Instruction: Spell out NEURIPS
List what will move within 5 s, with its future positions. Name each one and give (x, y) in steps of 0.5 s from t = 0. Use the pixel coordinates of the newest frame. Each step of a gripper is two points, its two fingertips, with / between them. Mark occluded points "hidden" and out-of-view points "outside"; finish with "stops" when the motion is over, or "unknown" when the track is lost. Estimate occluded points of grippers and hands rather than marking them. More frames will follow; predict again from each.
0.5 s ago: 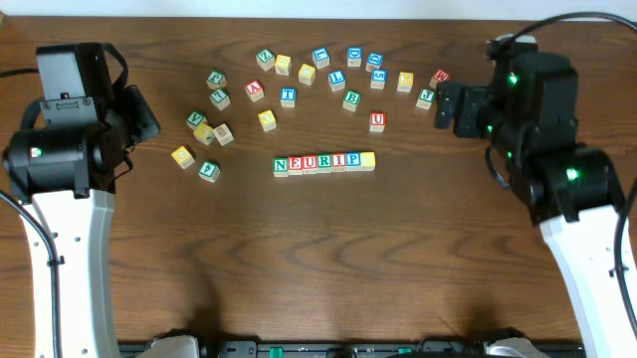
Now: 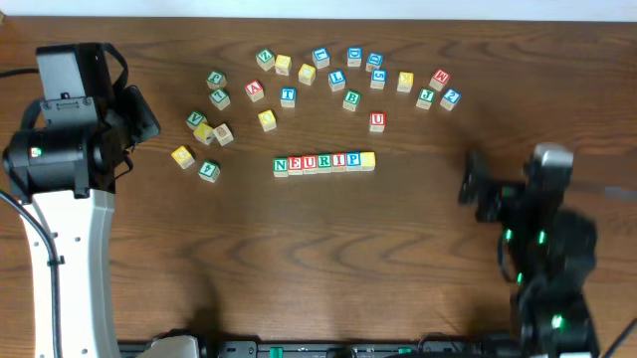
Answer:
robot's left gripper: (106, 123)/(138, 109) (106, 123)/(138, 109) (106, 123)/(138, 109) (106, 123)/(138, 109) (106, 123)/(138, 109) (106, 123)/(138, 109) (95, 124)/(127, 110) (90, 146)/(124, 132) (140, 172)/(172, 169) (157, 204)/(188, 202) (158, 205)/(188, 203)
robot's right gripper: (468, 152)/(525, 154) (462, 197)/(515, 198) (459, 202)/(510, 203) stops

